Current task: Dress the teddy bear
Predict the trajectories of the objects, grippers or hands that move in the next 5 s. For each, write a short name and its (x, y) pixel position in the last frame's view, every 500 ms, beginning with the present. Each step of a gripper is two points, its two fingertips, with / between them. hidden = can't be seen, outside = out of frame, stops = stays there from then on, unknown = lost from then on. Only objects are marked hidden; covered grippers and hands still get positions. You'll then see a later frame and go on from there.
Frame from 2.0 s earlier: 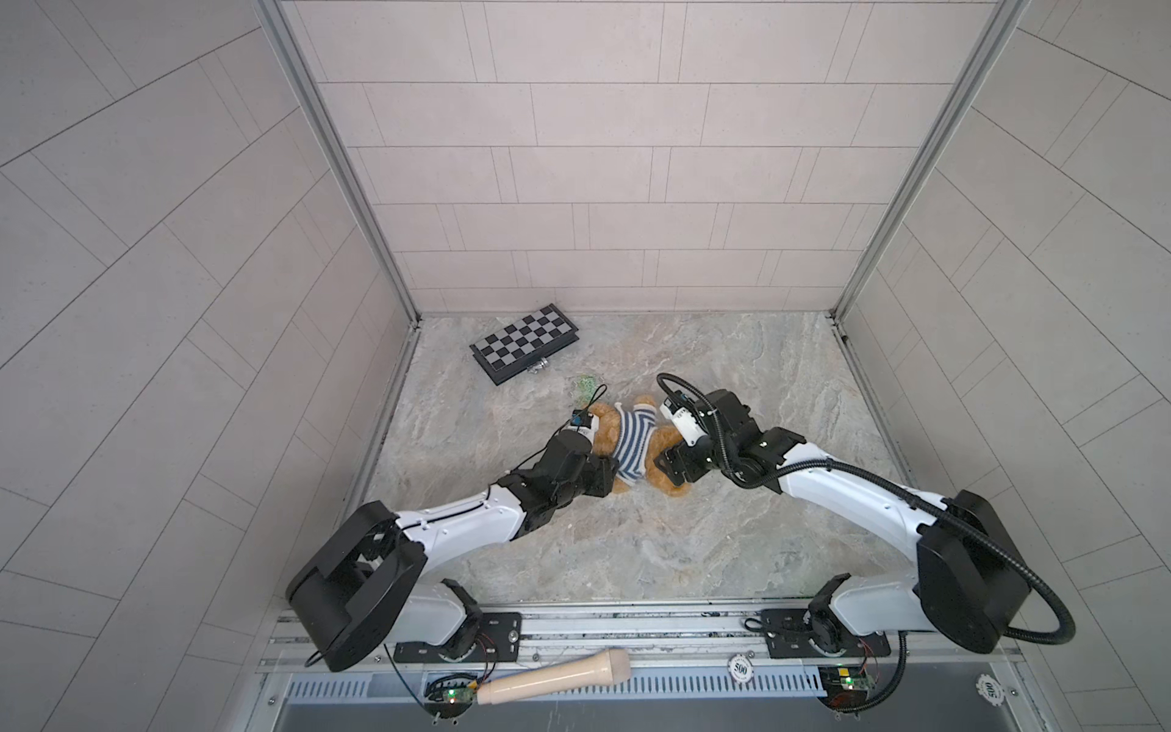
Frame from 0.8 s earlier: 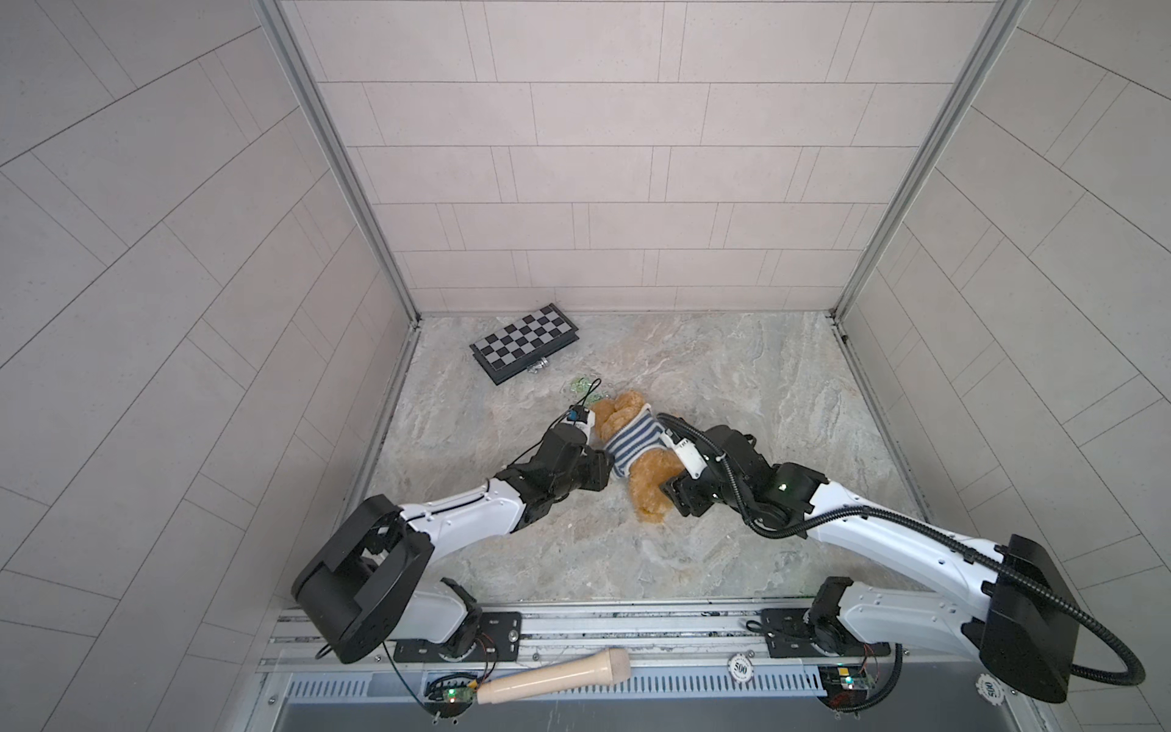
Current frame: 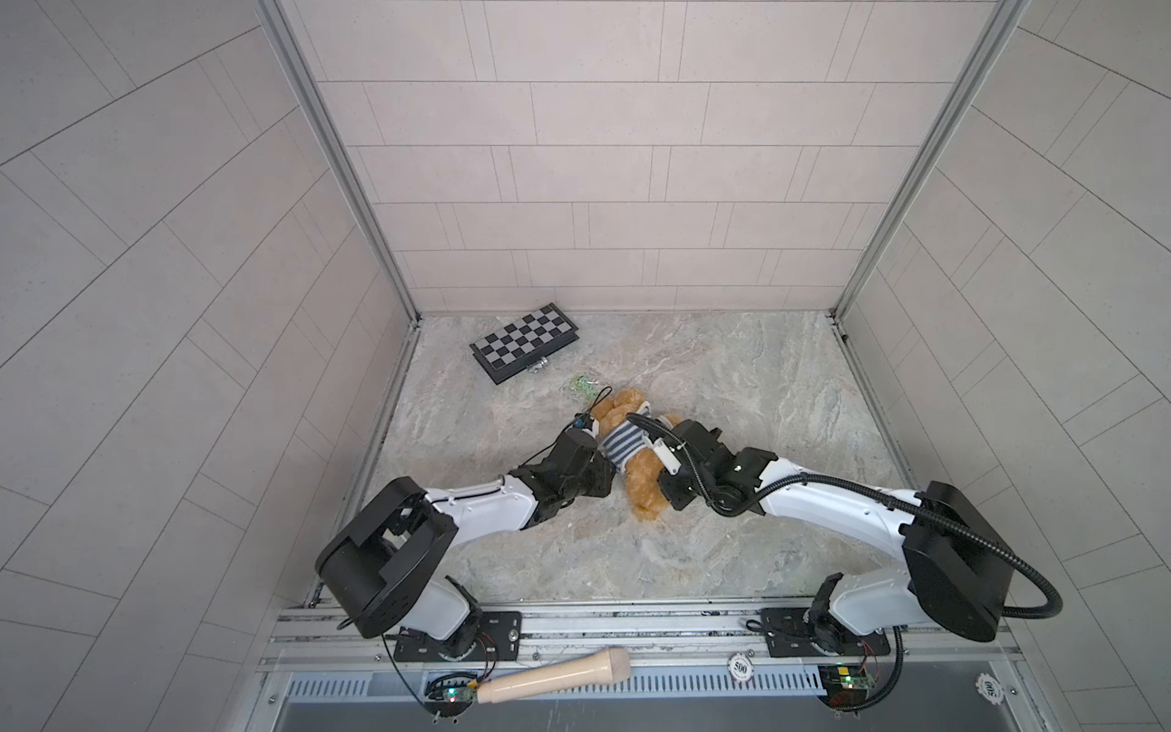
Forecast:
left gripper: (613, 465)/(615, 474) (606, 465)/(610, 474) (601, 466)/(604, 475) (601, 472)/(601, 481) (606, 472)/(608, 481) (599, 468)/(600, 479) (616, 479)/(618, 489) (648, 500)/(653, 507) (638, 491)/(646, 498) (625, 483)/(633, 490) (633, 468)/(639, 478)

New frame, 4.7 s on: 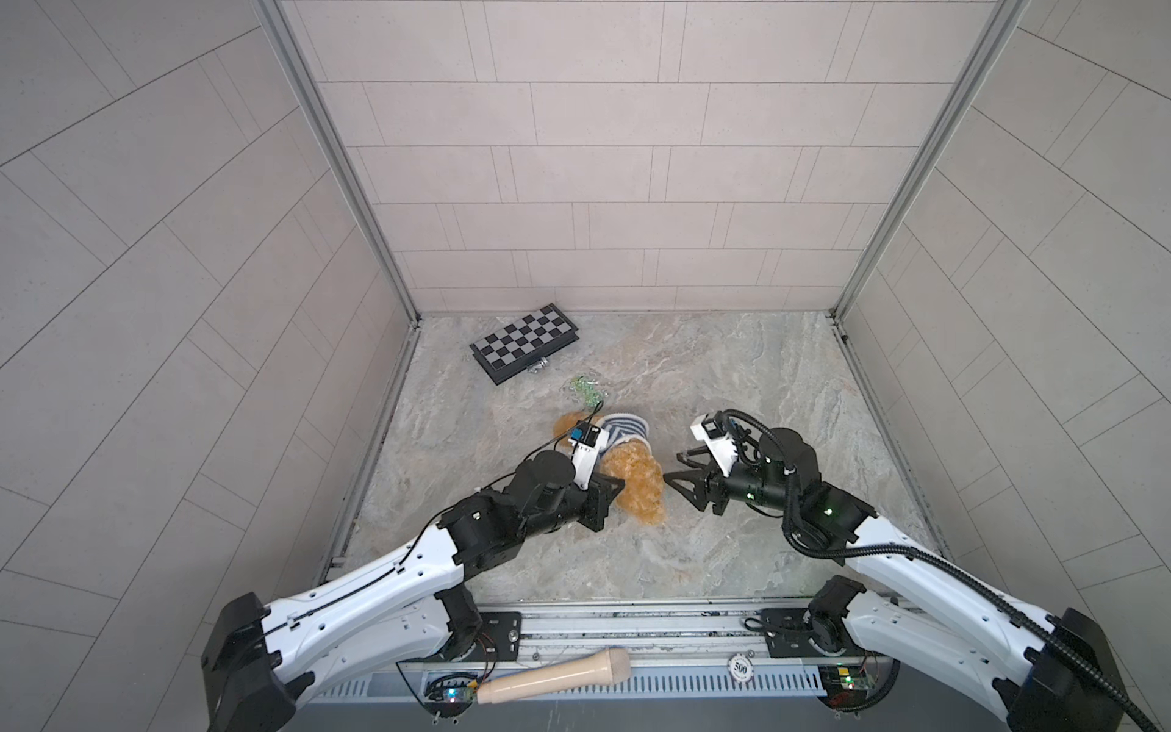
left gripper: (618, 478)/(626, 485) (643, 462)/(647, 473) (632, 445)/(635, 456) (613, 426)/(614, 437) (598, 423)/(598, 434) (591, 438)/(591, 451) (586, 447)/(586, 461) stops
right gripper: (662, 478)/(677, 456) (656, 491)/(674, 465) (657, 489)/(671, 469) (660, 484)/(669, 471) (661, 479)/(668, 472) (674, 467)/(680, 460) (685, 459)/(690, 451) (685, 458)/(692, 450) (674, 462)/(684, 452) (670, 462)/(681, 451) (663, 465)/(674, 454)

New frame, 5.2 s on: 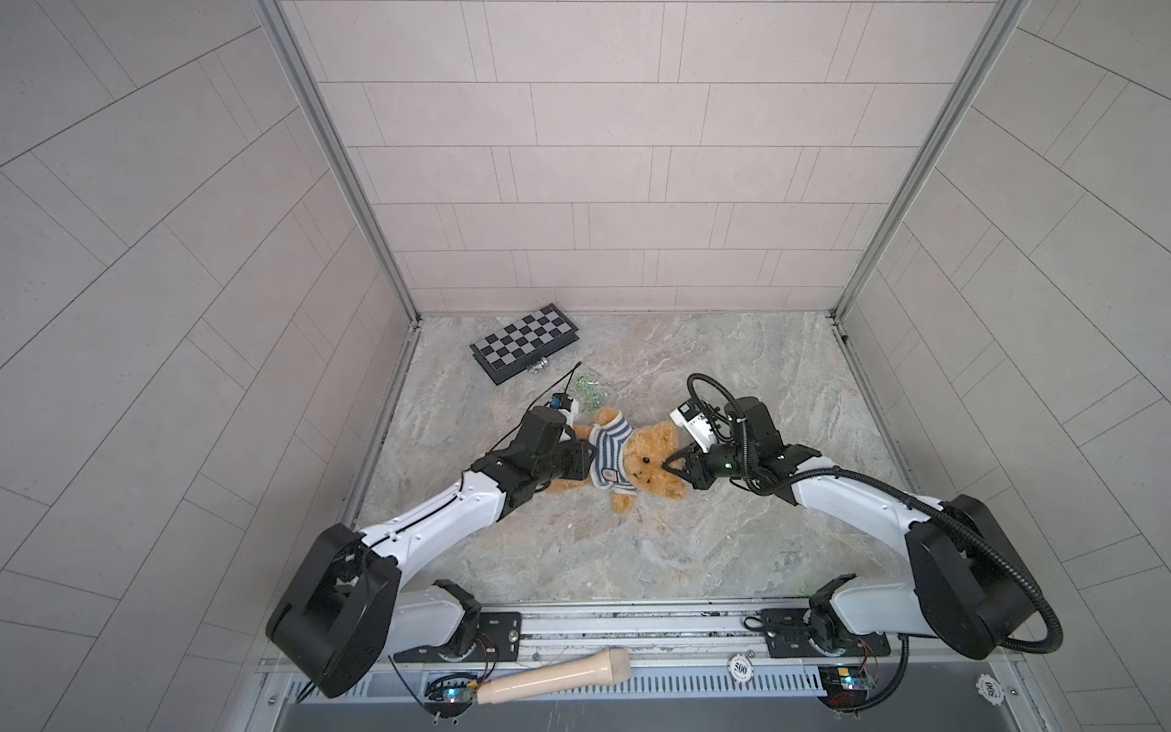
left gripper: (595, 447)/(593, 457) (597, 445)/(595, 456) (589, 447)/(589, 458) (584, 448)/(584, 459) (608, 468)/(606, 479) (605, 471)/(604, 482) (594, 476)/(593, 487) (589, 488)/(587, 497) (592, 481)/(590, 491) (608, 470)/(606, 481) (633, 470)/(633, 481)

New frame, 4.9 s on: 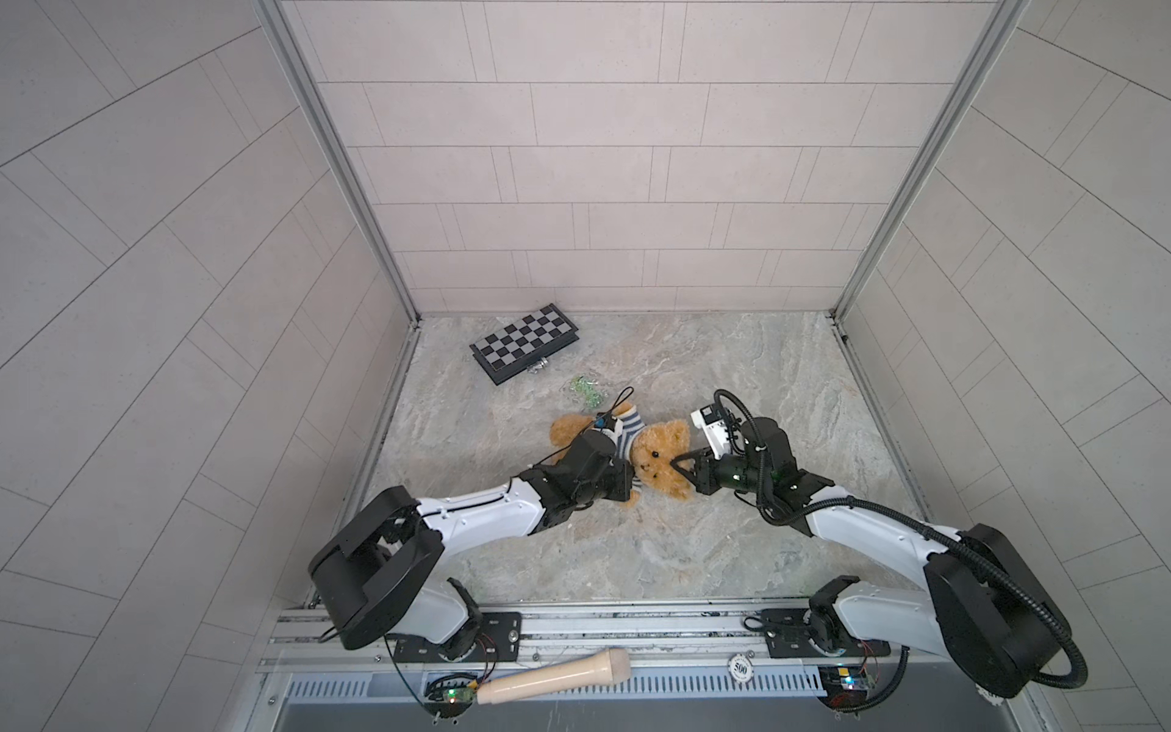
left gripper: (633, 470)/(633, 481) (633, 470)/(633, 481) (629, 470)/(629, 481) (618, 463)/(617, 476) (590, 429)/(588, 443) (581, 419)/(579, 434) (581, 425)/(579, 440) (582, 437)/(581, 452) (589, 459)/(587, 474) (591, 467)/(589, 481) (593, 469)/(591, 483)
right gripper: (670, 463)/(681, 454) (670, 463)/(681, 454) (671, 463)/(682, 454) (670, 463)/(681, 454) (670, 463)/(681, 454) (668, 462)/(679, 453) (679, 453)/(689, 445) (693, 445)/(704, 437) (699, 447)/(715, 436) (678, 483)/(690, 473) (662, 475)/(671, 466)

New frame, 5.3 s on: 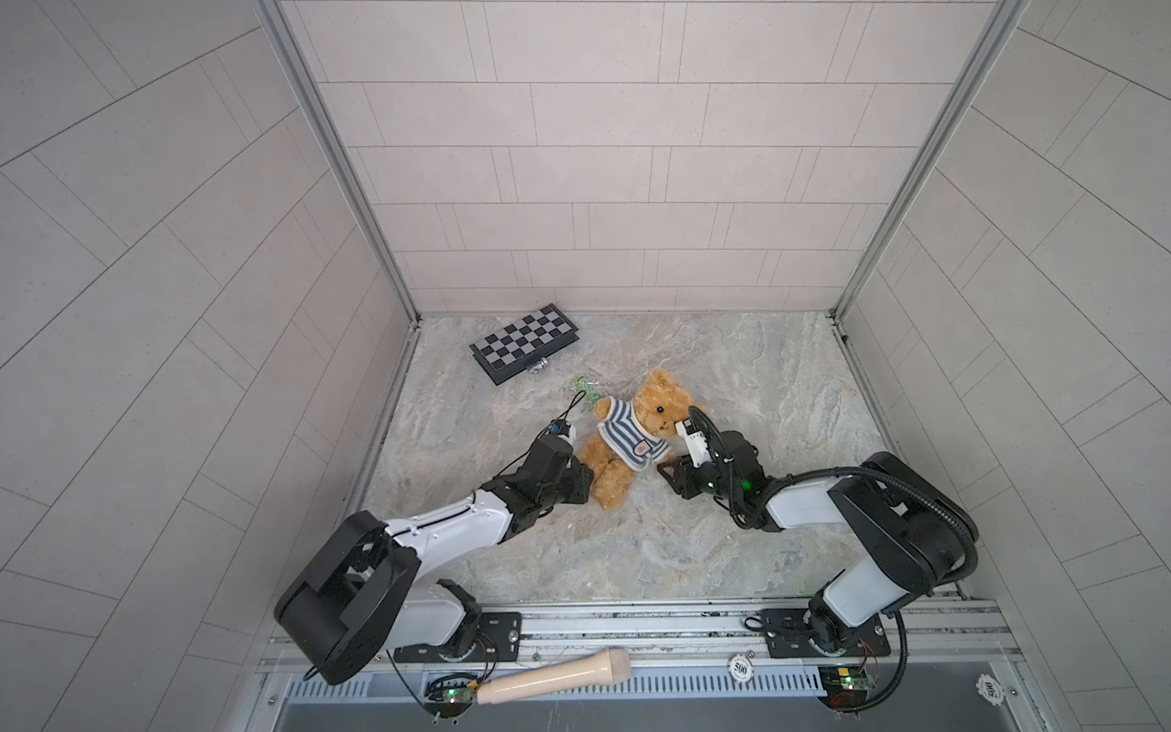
brown teddy bear: (639, 434) (639, 434) (635, 439) (632, 444) (632, 441) (635, 438) (642, 439) (651, 440) (656, 440) stops
blue and white striped shirt: (631, 434) (633, 434) (632, 439) (631, 444) (632, 442) (635, 440) (641, 440) (649, 438) (654, 436) stops
left gripper: (593, 470)/(591, 485) (597, 470)/(593, 485) (594, 467)/(591, 482) (592, 464)/(589, 478) (605, 478)/(603, 493) (620, 492)/(616, 507) (629, 497)/(624, 511) (636, 496)/(631, 510) (645, 449)/(640, 463) (652, 448)/(647, 463) (658, 462)/(654, 477)
right gripper: (657, 468)/(668, 461) (664, 465)/(675, 457) (663, 468)/(674, 458) (662, 471)/(672, 459) (664, 462)/(673, 450) (667, 455)/(677, 445) (676, 458)/(686, 450) (682, 454)/(694, 446) (696, 449)/(714, 443) (707, 452)/(729, 446) (717, 457)/(742, 449)

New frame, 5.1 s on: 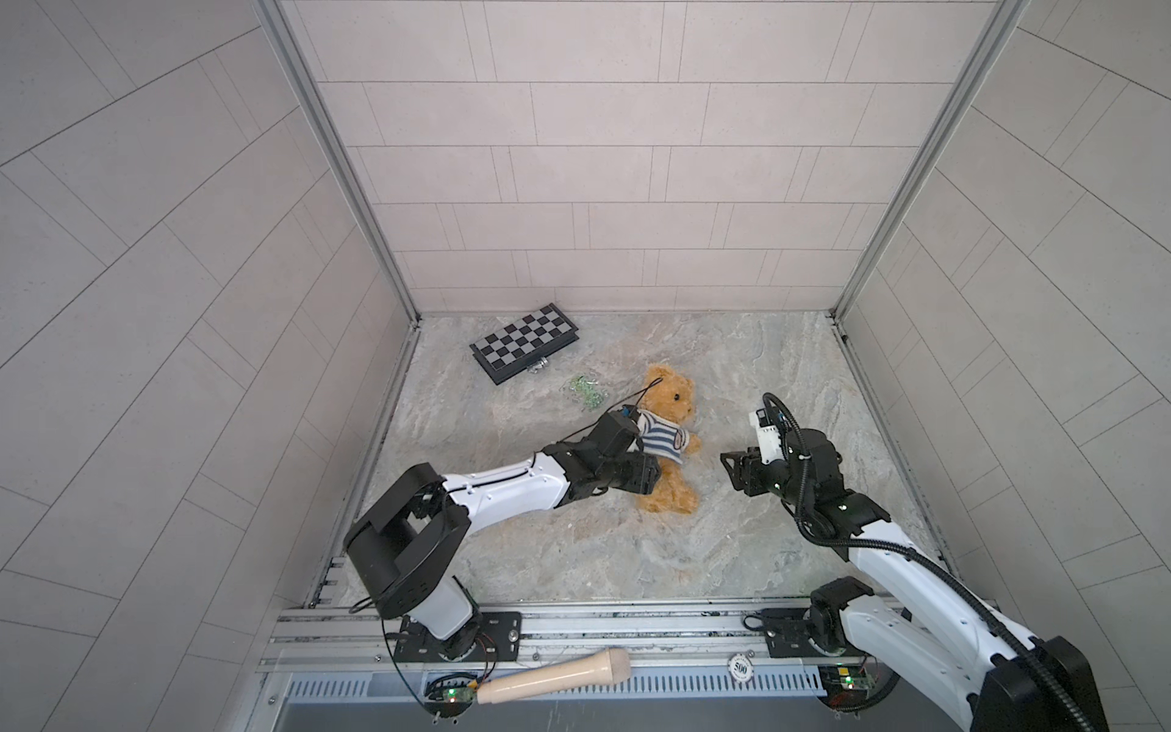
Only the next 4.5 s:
left gripper: (659, 465)/(655, 479) (651, 458)/(646, 479) (509, 459)/(560, 450) (424, 458)/(490, 436) (424, 454)/(484, 436) (428, 448)/(486, 434) (427, 437)/(485, 422) (431, 420)/(486, 406) (443, 417)/(496, 404) (446, 412)/(500, 399)
right gripper: (719, 457)/(745, 450) (727, 450)/(756, 444) (746, 439)/(793, 436) (765, 429)/(823, 431) (771, 430)/(829, 434) (773, 432)/(830, 436) (768, 424)/(824, 430) (765, 417)/(817, 424) (761, 408)/(814, 414) (759, 412)/(812, 415)

